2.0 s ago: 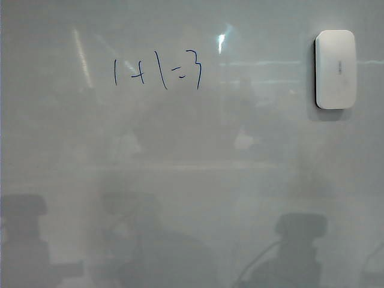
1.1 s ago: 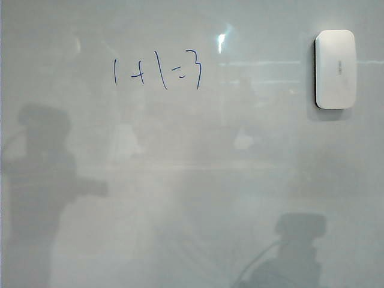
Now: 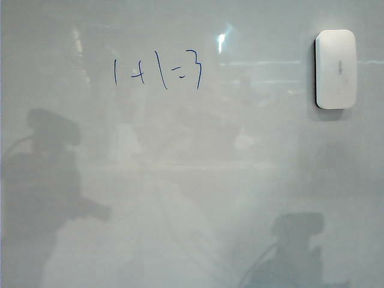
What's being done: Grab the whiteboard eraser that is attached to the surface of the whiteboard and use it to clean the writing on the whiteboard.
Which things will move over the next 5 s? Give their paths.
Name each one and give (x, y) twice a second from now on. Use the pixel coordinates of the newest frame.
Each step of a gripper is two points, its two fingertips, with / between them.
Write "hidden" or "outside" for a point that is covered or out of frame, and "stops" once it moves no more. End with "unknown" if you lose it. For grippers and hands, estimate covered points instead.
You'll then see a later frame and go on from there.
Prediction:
robot's right gripper: outside outside outside outside outside (337, 31)/(370, 29) (330, 43)/(374, 41) (320, 65)/(362, 62) (319, 68)/(360, 64) (316, 68)/(359, 60) (318, 75)/(365, 64)

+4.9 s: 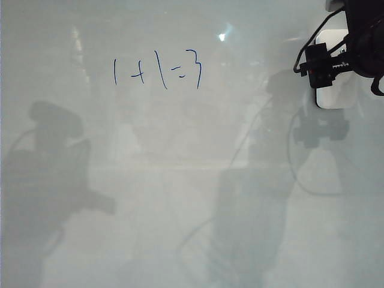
white whiteboard eraser: (335, 70) (335, 70) (334, 70) (333, 71) (318, 78) (277, 63) (233, 48) (213, 53) (199, 55) (158, 78) (148, 68)
robot's right gripper: (318, 75)/(365, 64) (315, 77)/(362, 66) (312, 75)/(357, 66) (317, 75)/(352, 68) (304, 84)/(336, 76) (260, 69)/(292, 62) (216, 54)/(247, 47) (197, 62)/(228, 55) (180, 67)/(210, 61) (145, 91)/(177, 81) (134, 70)/(167, 62)

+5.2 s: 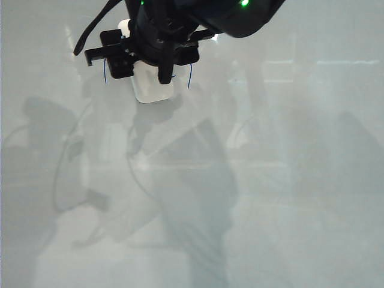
white whiteboard eraser: (146, 60) (131, 59) (142, 69) (167, 73) (180, 75) (180, 74) (169, 73) (150, 73) (141, 74) (112, 76) (86, 79)
robot's right gripper: (131, 66)/(164, 58) (107, 62)/(141, 56) (139, 82)/(170, 70) (150, 76)/(182, 63) (168, 79)/(199, 70) (169, 78)/(200, 71) (146, 69)/(178, 64) (137, 77)/(169, 70) (130, 78)/(161, 71) (87, 74)/(120, 67) (60, 79)/(96, 70)

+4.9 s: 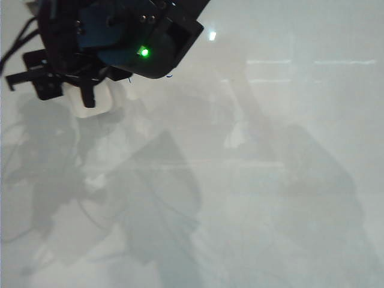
white whiteboard eraser: (85, 77) (96, 92) (103, 94) (124, 81) (127, 70) (119, 64) (115, 78) (108, 82) (106, 81) (116, 76) (118, 72)
robot's right gripper: (65, 80)/(100, 70) (89, 99)/(120, 87) (101, 103)/(129, 87) (119, 98)/(142, 76) (126, 57)/(148, 31) (112, 77)/(134, 53) (99, 108)/(121, 83) (107, 73)/(127, 47) (106, 87)/(124, 59) (111, 101)/(123, 72) (123, 63)/(136, 32)

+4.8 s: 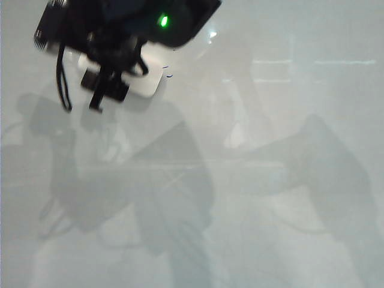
white whiteboard eraser: (121, 67) (115, 78) (140, 77) (165, 73) (185, 66) (199, 58) (180, 62) (157, 66) (128, 77) (142, 77) (154, 67)
robot's right gripper: (119, 87)/(130, 57) (111, 93)/(121, 63) (144, 92)/(150, 62) (162, 58)/(172, 27) (173, 56)/(196, 30) (186, 66)/(214, 49) (169, 71)/(197, 57) (150, 71)/(179, 60) (112, 83)/(142, 71) (138, 88)/(165, 71) (150, 74)/(175, 55)

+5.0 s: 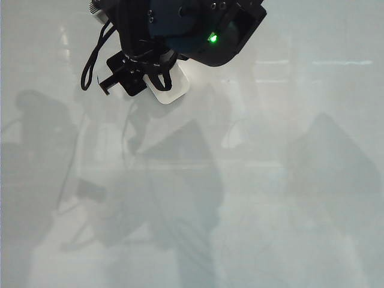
white whiteboard eraser: (154, 66) (119, 90) (103, 89) (84, 87) (98, 81) (96, 81) (104, 105) (107, 105) (125, 74) (130, 0) hidden
robot's right gripper: (149, 74)/(175, 55) (109, 89)/(139, 78) (88, 92)/(119, 81) (79, 98)/(109, 85) (101, 88)/(127, 69) (70, 119)/(100, 104) (88, 119)/(114, 97) (101, 118)/(123, 94) (119, 87)/(139, 62) outside outside

